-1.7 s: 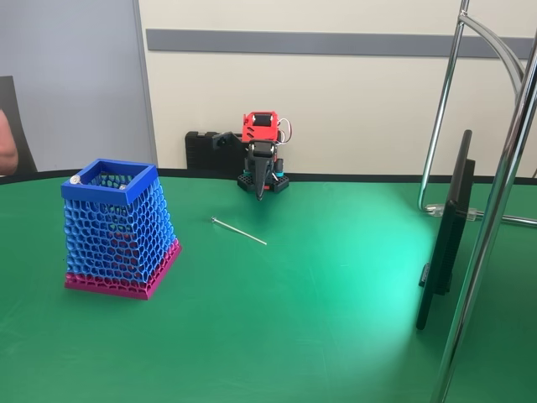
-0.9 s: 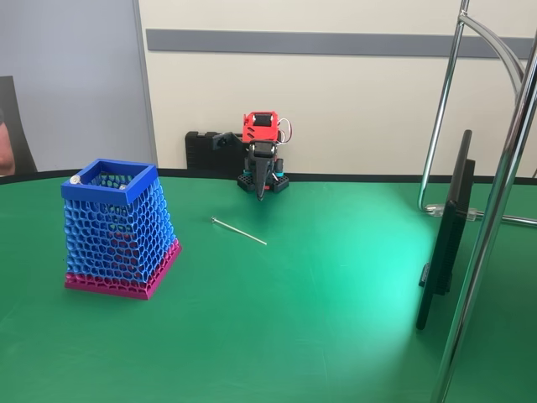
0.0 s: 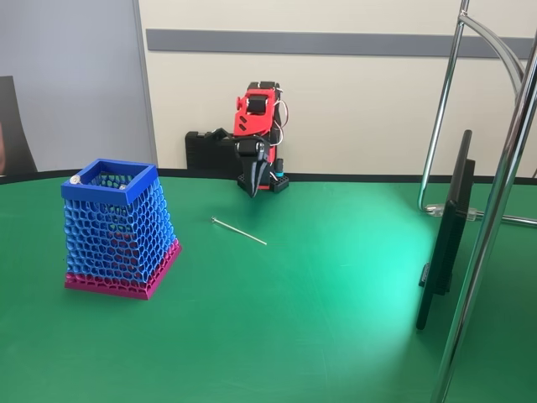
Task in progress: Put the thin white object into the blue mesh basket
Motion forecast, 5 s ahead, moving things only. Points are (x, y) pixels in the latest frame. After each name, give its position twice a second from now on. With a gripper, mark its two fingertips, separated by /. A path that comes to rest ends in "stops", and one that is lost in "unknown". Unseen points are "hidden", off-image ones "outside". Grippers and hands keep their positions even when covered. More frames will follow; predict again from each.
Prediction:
thin white stick: (238, 231) (238, 231) (238, 231) (238, 231) (238, 231) (238, 231) (238, 231) (238, 231) (239, 231) (236, 227) (215, 201)
gripper: (252, 198)/(252, 198) (246, 203)/(246, 203) (244, 213)/(239, 215) (237, 216)/(229, 219) (231, 216)/(223, 220) (225, 215)/(217, 219) (220, 217)/(211, 222) (222, 220)/(214, 226) (221, 221)/(217, 224) (219, 220)/(219, 220) (188, 200)/(187, 200)

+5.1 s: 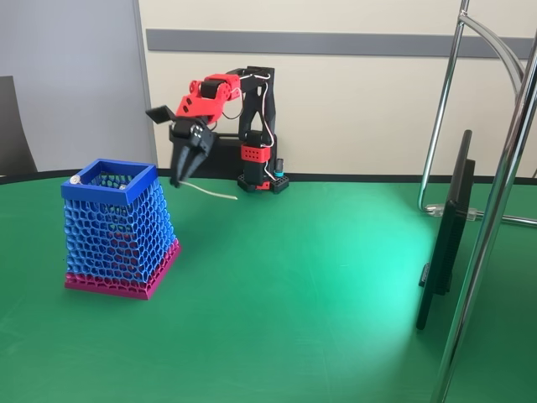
thin white stick: (206, 191) (152, 125) (117, 118) (112, 140) (107, 162) (105, 172) stops
gripper: (175, 188)/(174, 187) (120, 116)/(119, 115) (90, 87)/(91, 86) (77, 101)/(77, 100) (99, 142)/(99, 141) (118, 160)/(121, 157) (156, 143)/(161, 135) (215, 152)/(215, 151) (246, 182)/(246, 181) (258, 200)/(258, 200) (257, 202)/(257, 202)

